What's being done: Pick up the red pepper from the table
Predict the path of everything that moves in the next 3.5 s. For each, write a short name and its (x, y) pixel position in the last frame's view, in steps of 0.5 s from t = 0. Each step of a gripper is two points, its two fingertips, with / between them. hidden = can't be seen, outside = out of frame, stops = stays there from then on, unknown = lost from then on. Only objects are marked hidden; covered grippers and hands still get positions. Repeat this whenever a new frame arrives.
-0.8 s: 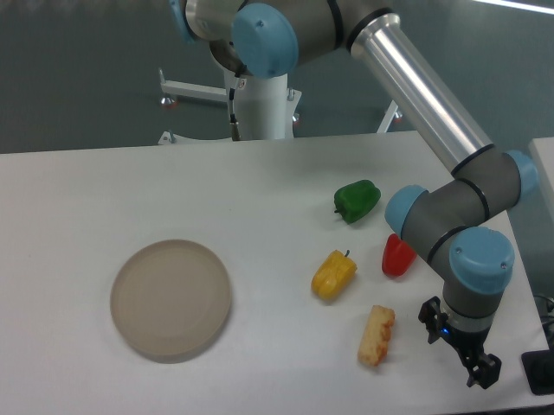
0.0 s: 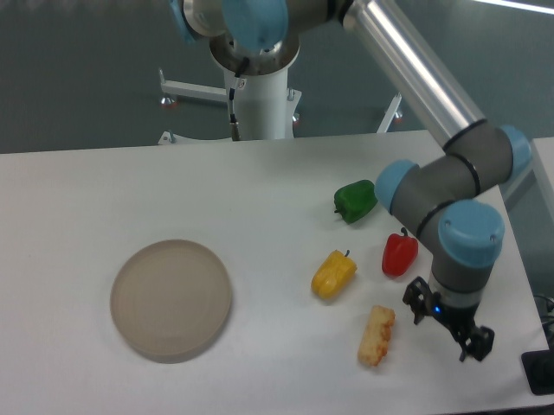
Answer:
red pepper: (399, 254) (399, 254) (399, 254) (399, 254) (399, 254) (399, 255) (399, 259) (390, 274)
gripper: (464, 356)/(421, 322) (435, 286)/(391, 261) (431, 259)/(388, 236) (434, 253)/(392, 231) (425, 252)/(384, 231) (421, 255)/(385, 237) (412, 252)/(393, 243) (402, 274)/(382, 262)

